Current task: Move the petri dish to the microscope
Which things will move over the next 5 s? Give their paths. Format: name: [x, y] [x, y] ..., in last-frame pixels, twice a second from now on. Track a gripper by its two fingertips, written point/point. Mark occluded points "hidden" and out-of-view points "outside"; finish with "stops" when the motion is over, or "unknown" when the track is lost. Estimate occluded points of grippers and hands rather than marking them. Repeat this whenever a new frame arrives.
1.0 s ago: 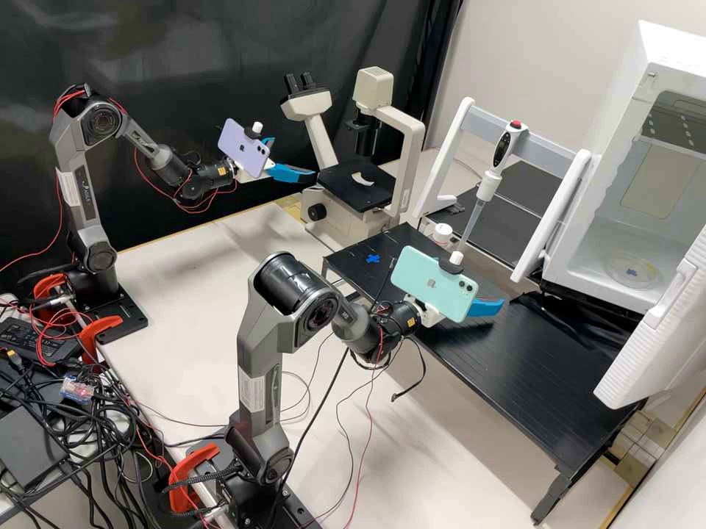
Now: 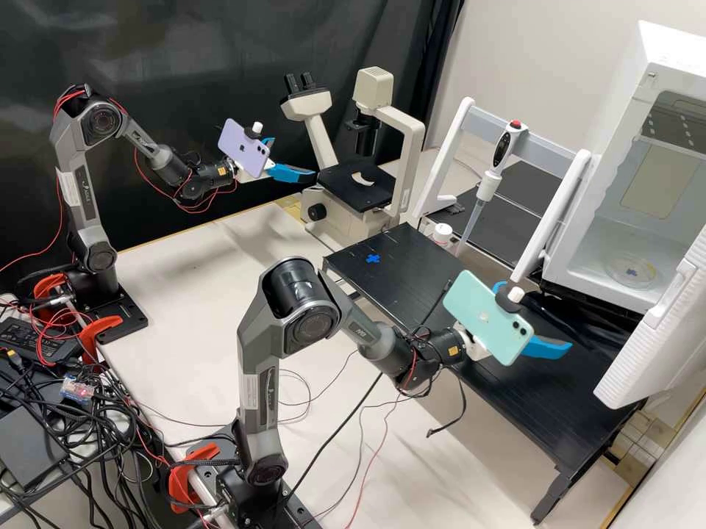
clear petri dish: [631, 270] [631, 270] [631, 270] [631, 270] [631, 270] [631, 270] [631, 270] [635, 277] [621, 294] [576, 285] [473, 239]
robot's right gripper: [564, 347]/[509, 291] [631, 332]/[575, 271] [660, 302]/[602, 250] [673, 289]/[613, 243] [655, 284]/[611, 255] [651, 284]/[607, 254] [658, 288]/[613, 259] [662, 297]/[617, 267] [655, 305]/[609, 272] [625, 320]/[578, 281] [491, 242]/[442, 218]

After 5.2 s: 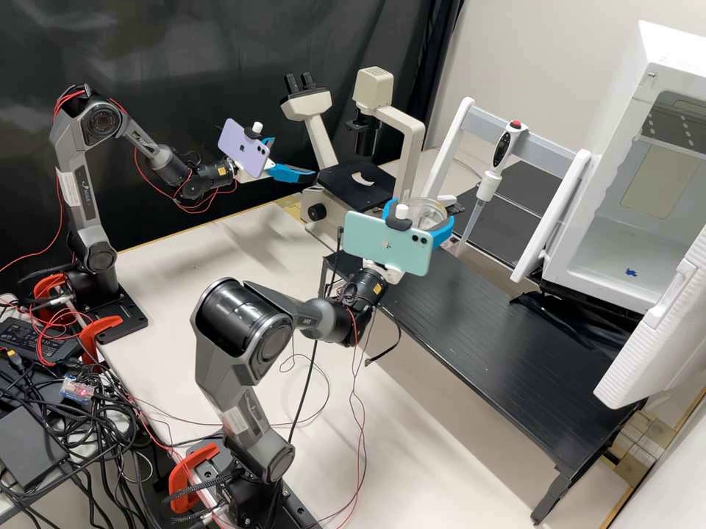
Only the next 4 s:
clear petri dish: [421, 216] [356, 190] [348, 184] [342, 179] [347, 175] [355, 173] stops
robot's right gripper: [452, 224]/[404, 207] [387, 191]/[340, 185] [365, 190]/[323, 187] [369, 183]/[327, 179] [376, 181]/[335, 177] [380, 178]/[341, 172] [382, 177]/[343, 169] [391, 180]/[336, 169] [388, 176]/[332, 168]

